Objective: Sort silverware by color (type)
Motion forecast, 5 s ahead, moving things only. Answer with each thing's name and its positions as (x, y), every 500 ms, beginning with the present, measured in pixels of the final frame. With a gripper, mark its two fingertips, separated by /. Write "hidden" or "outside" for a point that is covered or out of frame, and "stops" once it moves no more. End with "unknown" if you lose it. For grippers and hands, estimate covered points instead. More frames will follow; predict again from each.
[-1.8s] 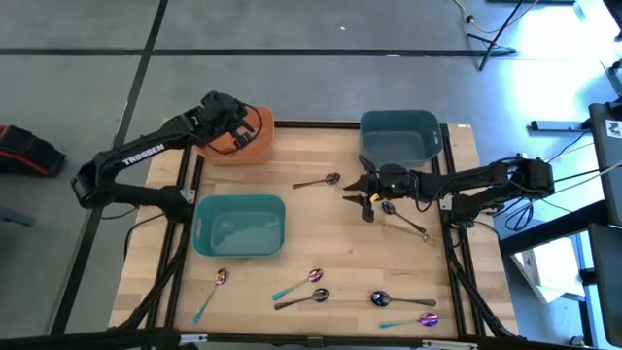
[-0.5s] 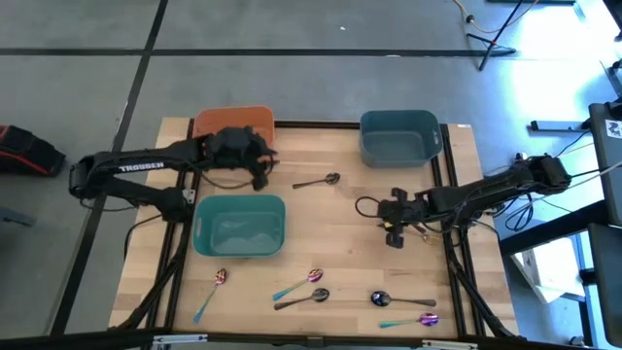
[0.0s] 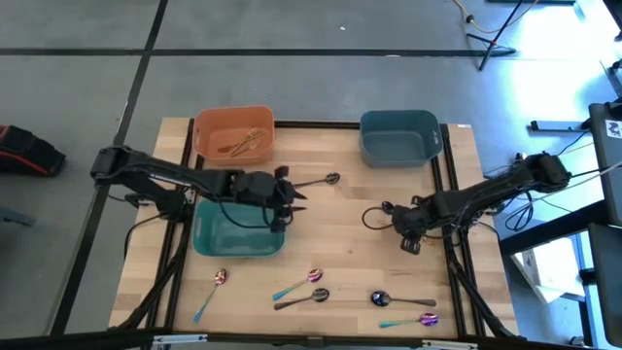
gold spoon: (412, 232) (412, 232) (380, 224) (360, 210) (345, 206) (337, 207) (327, 199) (305, 178) (259, 137) hidden hidden
robot's left gripper: (307, 199)/(306, 208) (317, 206)/(317, 214) (318, 202)/(318, 210) (318, 200)/(319, 212) (329, 201)/(330, 213) (333, 201)/(334, 209) (333, 206)/(333, 206) (308, 187)/(308, 188) (263, 136)/(263, 136) (240, 131)/(240, 131) (235, 139)/(235, 139)
robot's right gripper: (403, 234)/(405, 227) (406, 231)/(406, 231) (380, 224)/(380, 224) (342, 206)/(342, 206) (326, 207)/(326, 207) (322, 209)/(322, 209) (323, 208)/(323, 203) (347, 208)/(348, 193) (354, 214)/(355, 200) stops

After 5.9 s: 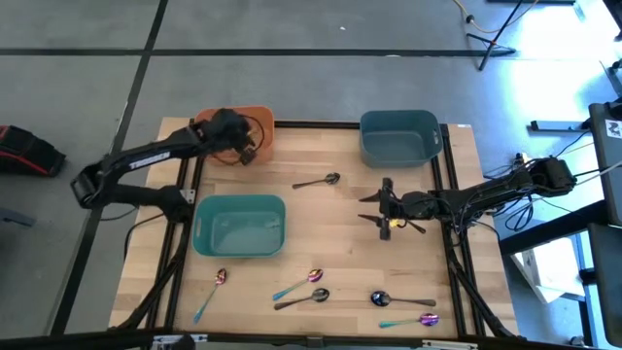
black spoon: (319, 181) (319, 181) (319, 181) (319, 181) (318, 181) (317, 181) (315, 175) (322, 171) (331, 162) (362, 147) (389, 137)
robot's left gripper: (246, 133)/(250, 137) (283, 169)/(284, 175) (292, 196)/(292, 202) (287, 206)/(287, 212) stops
robot's right gripper: (358, 214)/(359, 201) (357, 204)/(360, 191) (353, 190)/(357, 179) (338, 182)/(345, 175) (331, 180)/(339, 174) (330, 178)/(335, 175) (333, 175)/(334, 175) (338, 171)/(338, 171) (349, 164)/(349, 164) (385, 149)/(385, 149) (415, 141)/(415, 141)

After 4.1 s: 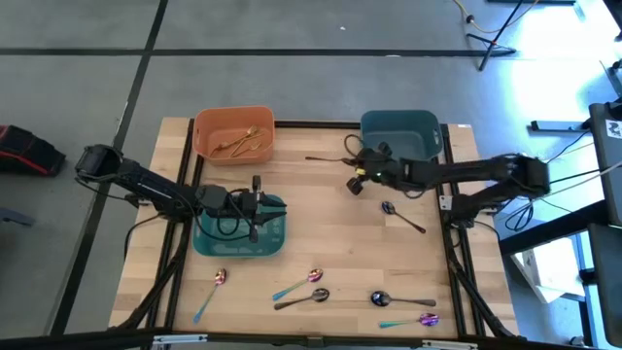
black spoon: (332, 159) (367, 145) (395, 135) (393, 139) stops
robot's right gripper: (352, 160)/(352, 160) (392, 148)/(392, 148) (411, 142)/(411, 142) (406, 146)/(406, 146) (404, 147)/(405, 146) (396, 147)/(403, 143) (391, 194)/(396, 188) (397, 218)/(402, 211) (397, 221)/(401, 215) (398, 218)/(398, 218) (392, 200)/(392, 200)

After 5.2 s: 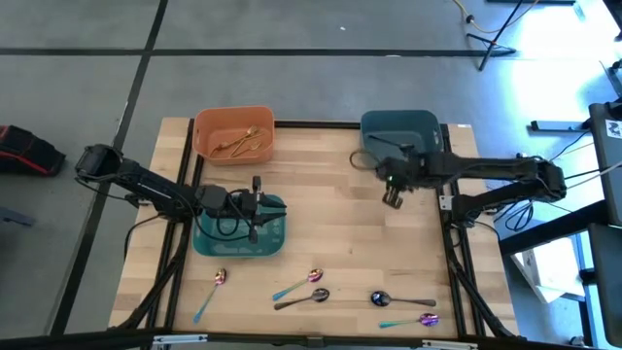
large black spoon: (399, 299) (399, 299) (399, 299) (399, 299) (399, 299) (399, 299) (399, 299) (399, 299) (399, 299) (399, 294) (396, 274)
robot's right gripper: (390, 178)/(390, 178) (395, 136)/(395, 136) (391, 138)/(391, 138) (388, 147)/(388, 147) (390, 142)/(394, 137) (380, 189)/(383, 180) (390, 257)/(390, 247) (396, 293)/(395, 283) (397, 305)/(396, 295) (397, 299)/(397, 298) (393, 288)/(393, 288)

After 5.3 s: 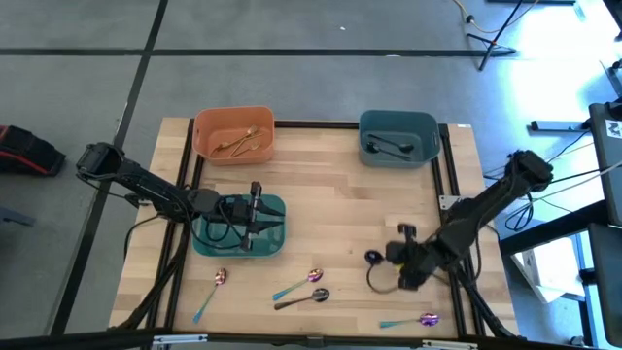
large black spoon: (395, 262) (397, 190) (398, 143) (396, 135) (391, 143) stops
robot's left gripper: (284, 216)/(283, 222) (284, 216)/(283, 222) (284, 216)/(283, 222) (284, 216)/(283, 222) (284, 216)/(284, 223) (285, 216)/(284, 223) (285, 217)/(284, 223) (285, 217)/(284, 223) (284, 220)/(283, 226) (292, 246)/(289, 253) (289, 258)/(286, 264)
robot's right gripper: (388, 259)/(388, 259) (388, 189)/(388, 189) (390, 141)/(390, 141) (389, 132)/(389, 132) (386, 142)/(386, 142) (384, 140)/(388, 135) (364, 150)/(368, 140) (347, 203)/(348, 192) (342, 243)/(341, 231) (335, 274)/(334, 263) (331, 286)/(332, 277)

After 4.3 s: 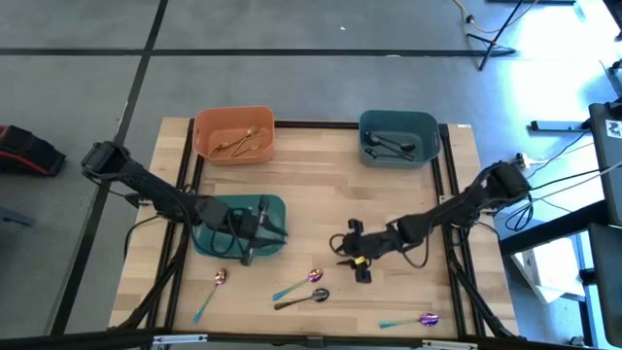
black spoon: (304, 298) (304, 298) (304, 298) (303, 299) (303, 299) (303, 299) (303, 299) (309, 311) (311, 301) (321, 288) (319, 289)
robot's left gripper: (288, 236)/(287, 242) (289, 257)/(287, 263) stops
robot's right gripper: (337, 263)/(336, 252) (335, 279)/(336, 269) (327, 290)/(329, 281) (322, 299)/(323, 289) (325, 298)/(327, 290) (326, 301)/(329, 293) (324, 297)/(326, 288) (325, 292)/(325, 291) (326, 286)/(326, 286) (338, 271)/(338, 271) (329, 276)/(330, 266)

